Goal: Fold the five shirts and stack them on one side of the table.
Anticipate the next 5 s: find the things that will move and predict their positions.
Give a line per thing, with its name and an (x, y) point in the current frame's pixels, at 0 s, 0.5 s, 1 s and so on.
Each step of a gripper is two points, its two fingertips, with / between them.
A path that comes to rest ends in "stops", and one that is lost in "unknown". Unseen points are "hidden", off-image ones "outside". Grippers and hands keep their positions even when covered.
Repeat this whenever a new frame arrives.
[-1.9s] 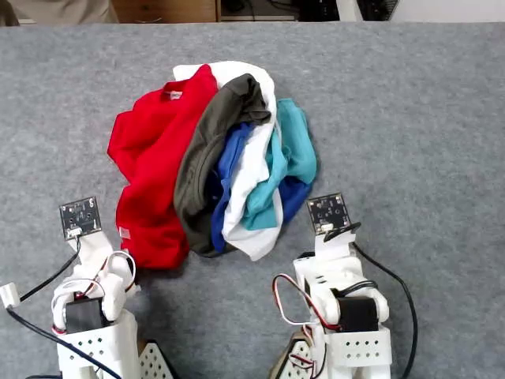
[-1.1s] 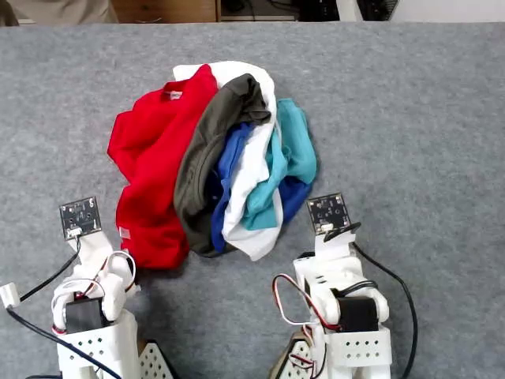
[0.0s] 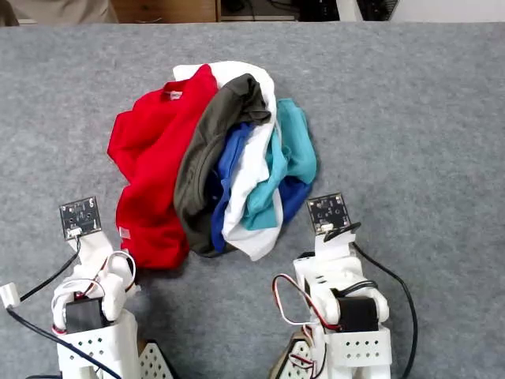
red shirt: (159, 167) (159, 167) (159, 167) (159, 167) (159, 167) (154, 168) (104, 149) (101, 168) (255, 194) (293, 221) (304, 228)
left gripper: (125, 254)/(118, 257) (97, 223)/(88, 224) (75, 201)/(63, 202) (106, 197)/(70, 200) (148, 171)/(115, 172) (120, 154)/(111, 155) (51, 127)/(43, 130) (95, 96)/(79, 101) (288, 107)/(278, 105) (348, 157)/(339, 152) (324, 159)/(282, 147)
right gripper: (305, 256)/(312, 254) (305, 256)/(312, 254) (305, 256)/(312, 254) (302, 256)/(310, 254) (301, 253)/(309, 252) (305, 229)/(313, 227) (312, 205)/(321, 204) (393, 161)/(403, 160) (458, 206)/(467, 210) (466, 216)/(474, 220) (456, 216)/(464, 221)

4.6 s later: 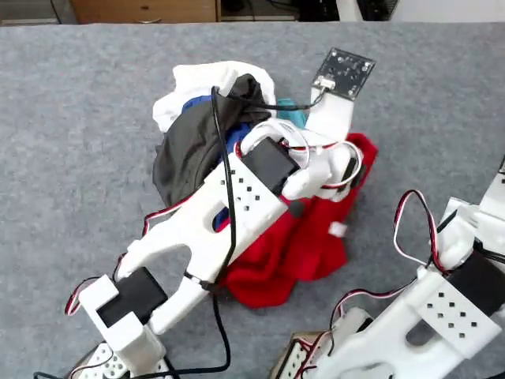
dark olive shirt: (205, 160) (205, 160) (206, 162) (207, 165) (205, 168) (160, 158) (88, 164) hidden hidden hidden hidden
royal blue shirt: (241, 178) (241, 178) (241, 179) (240, 180) (238, 181) (221, 178) (169, 175) (97, 185) (21, 201) (19, 191) (35, 175)
white shirt: (239, 150) (239, 150) (238, 149) (237, 148) (233, 146) (206, 145) (130, 143) hidden hidden hidden hidden
teal shirt: (281, 163) (281, 163) (279, 162) (277, 160) (272, 154) (234, 137) (140, 128) hidden hidden hidden hidden
left gripper: (353, 164)/(344, 159) (315, 152)/(273, 142) (274, 133)/(234, 128) (252, 138)/(213, 132) (240, 133)/(222, 129) (176, 103)/(168, 103) (60, 83)/(52, 88) outside outside outside outside
right gripper: (466, 216)/(473, 221) (453, 216)/(462, 221) (430, 212)/(439, 215) (404, 204)/(414, 206) (399, 202)/(409, 204) (399, 202)/(409, 204) (399, 203)/(408, 205) stops

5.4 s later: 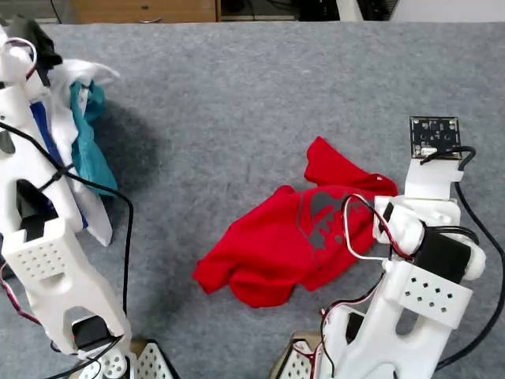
red shirt: (301, 229) (301, 229) (301, 229) (301, 229) (301, 229) (301, 229) (301, 229) (297, 227) (288, 223) (284, 220) (290, 216)
dark olive shirt: (22, 126) (3, 142) (19, 164) stops
royal blue shirt: (47, 162) (19, 142) (50, 162) stops
white shirt: (73, 150) (55, 150) (106, 152) stops
teal shirt: (88, 142) (79, 156) (107, 182) (107, 182) hidden hidden (107, 182) (107, 182) (107, 182) hidden hidden
left gripper: (46, 63)/(37, 69) (8, 58)/(0, 77) outside (46, 133)/(11, 152) (145, 188)/(88, 188) (175, 200)/(113, 196) (228, 239)/(189, 224) (235, 237)/(219, 226) (188, 167)/(175, 165) (174, 165)/(160, 163) (183, 184)/(171, 181)
right gripper: (396, 206)/(406, 208) (396, 206)/(406, 208) (395, 208)/(404, 208) (402, 191)/(412, 189) (401, 202)/(412, 199) (351, 189)/(366, 179) (324, 196)/(344, 181) (329, 187)/(348, 172) (342, 161)/(362, 147) (340, 162)/(359, 149) (367, 162)/(382, 151)

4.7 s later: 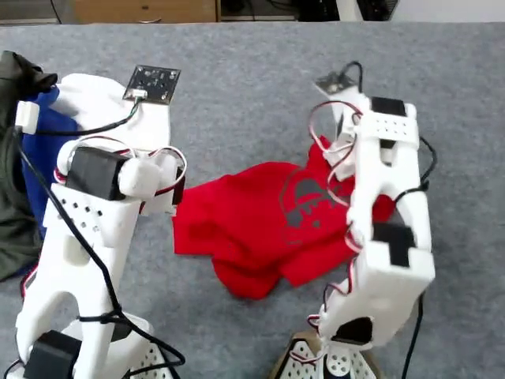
red shirt: (284, 220) (294, 214) (304, 207) (320, 219) (318, 221) (325, 213) (340, 206) (353, 204) (351, 216) stops
left gripper: (181, 188)/(169, 185) (185, 182)/(172, 178) (188, 175)/(175, 172) (264, 167)/(237, 166) (264, 188)/(252, 185) (268, 143)/(258, 141) (257, 163)/(245, 160) (249, 207)/(234, 201) (266, 262)/(248, 253) (264, 276)/(245, 268) (268, 277)/(245, 271)
right gripper: (338, 171)/(355, 158) (387, 156)/(399, 147) (436, 141)/(443, 136) (445, 175)/(453, 169) (434, 193)/(442, 186) (454, 165)/(462, 160) (465, 141)/(473, 137) (470, 136)/(478, 133) (468, 189)/(475, 184) (464, 194)/(471, 189) (464, 194)/(471, 189)

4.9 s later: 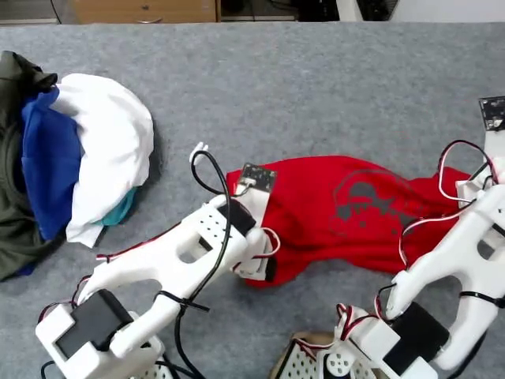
red shirt: (351, 216) (351, 216) (351, 216) (347, 218) (335, 216) (291, 206) (253, 218) (259, 224) (268, 230) (279, 241) (276, 243)
left gripper: (271, 276)/(245, 270) (257, 278)/(245, 274) (252, 278)/(244, 275) (243, 271)/(235, 268) (220, 221)/(212, 217) (174, 153)/(167, 147) (145, 203)/(137, 197) (153, 250)/(146, 245) (168, 247)/(161, 242) (188, 241)/(181, 235) (175, 231)/(169, 225)
right gripper: (464, 194)/(471, 189) (464, 194)/(471, 189) (464, 194)/(471, 189) (466, 195)/(475, 189) (468, 191)/(484, 184) (413, 167)/(434, 156) (302, 164)/(321, 152) (293, 180)/(305, 171) (344, 213)/(351, 206) (370, 269)/(377, 263) (365, 273)/(372, 265)

